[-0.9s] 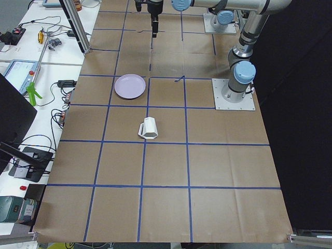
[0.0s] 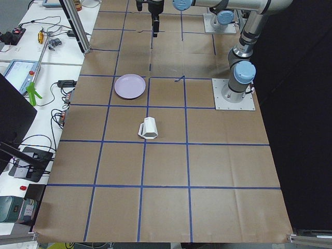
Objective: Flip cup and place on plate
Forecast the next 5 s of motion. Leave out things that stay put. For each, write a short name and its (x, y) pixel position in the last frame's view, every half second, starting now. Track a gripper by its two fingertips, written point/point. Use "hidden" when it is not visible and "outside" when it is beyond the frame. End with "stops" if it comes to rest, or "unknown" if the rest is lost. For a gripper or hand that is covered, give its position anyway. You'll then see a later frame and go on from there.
white faceted cup: (148, 128) (148, 128) (148, 128) (148, 128) (148, 128) (148, 128) (148, 128) (148, 128) (148, 128) (147, 122) (144, 101)
black robot gripper: (155, 37)/(155, 34) (149, 54)/(150, 51) (148, 84)/(148, 80) (148, 121)/(149, 117) (149, 135)/(150, 133) (150, 130)/(151, 133) (151, 126)/(151, 131) (150, 125)/(151, 129) (150, 124)/(150, 126) (149, 120)/(149, 122) (145, 95)/(146, 98)

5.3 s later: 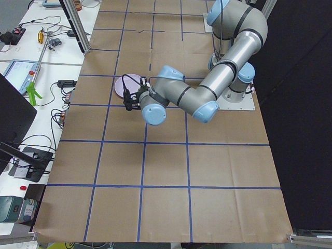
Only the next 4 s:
white faceted cup: (142, 86) (137, 81) (132, 76) (129, 73) (131, 78) (132, 82) stops
black robot gripper: (143, 79)/(144, 81) (138, 74)/(139, 75) (133, 70)/(134, 69) (130, 68)/(131, 66) (132, 74)/(133, 72) (135, 76)/(135, 74) (141, 64)/(141, 61) (147, 51)/(147, 49) (153, 39)/(153, 37)

